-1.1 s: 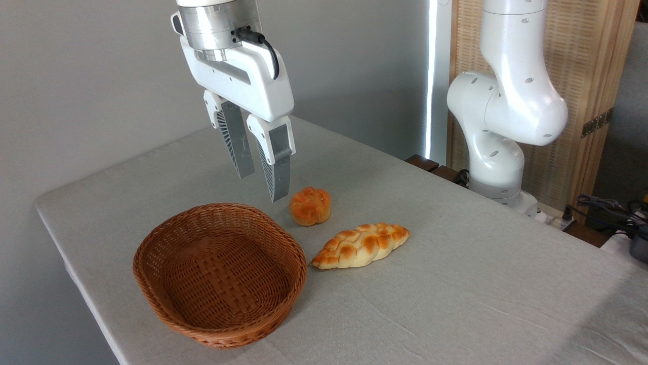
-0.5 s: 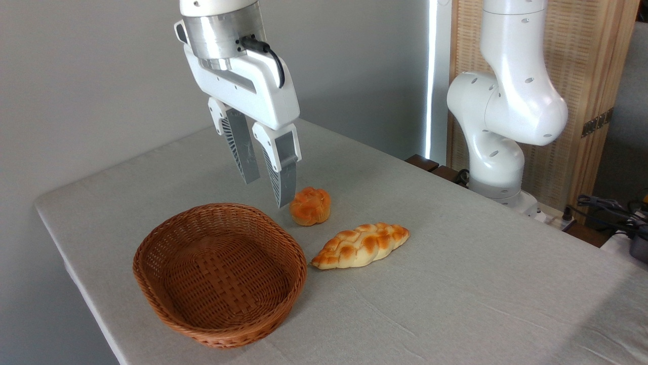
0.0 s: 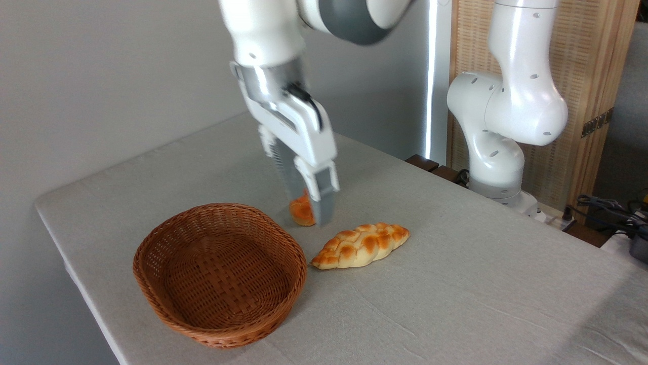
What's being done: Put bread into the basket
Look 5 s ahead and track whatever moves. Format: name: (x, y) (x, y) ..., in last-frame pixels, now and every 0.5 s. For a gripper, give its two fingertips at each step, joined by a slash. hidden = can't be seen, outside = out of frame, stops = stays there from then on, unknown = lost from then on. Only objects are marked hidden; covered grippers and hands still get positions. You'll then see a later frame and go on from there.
long braided bread: (360, 246) (360, 246) (360, 246) (360, 246) (361, 245) (331, 197) (273, 198) (210, 215) (196, 221) (193, 224) (196, 234)
white robot gripper: (297, 198)/(324, 225) (340, 216)/(367, 245) (355, 228)/(379, 255) (356, 234)/(379, 261) (363, 238)/(375, 252) (339, 192)/(348, 203) (281, 194)/(292, 206) (217, 211)/(230, 224) (202, 214)/(217, 232) (198, 213)/(217, 237) (204, 201)/(226, 229)

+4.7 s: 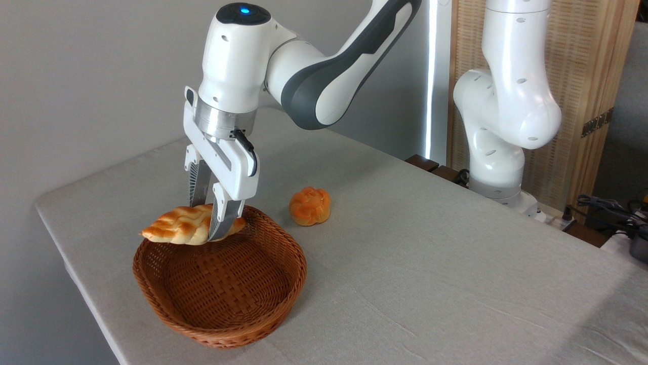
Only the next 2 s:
long braided bread: (192, 225) (199, 240) (206, 255) stops
white robot gripper: (196, 213)/(217, 239) (210, 193)/(232, 222) (223, 172)/(247, 204) (238, 173)/(265, 199) (253, 173)/(283, 195)

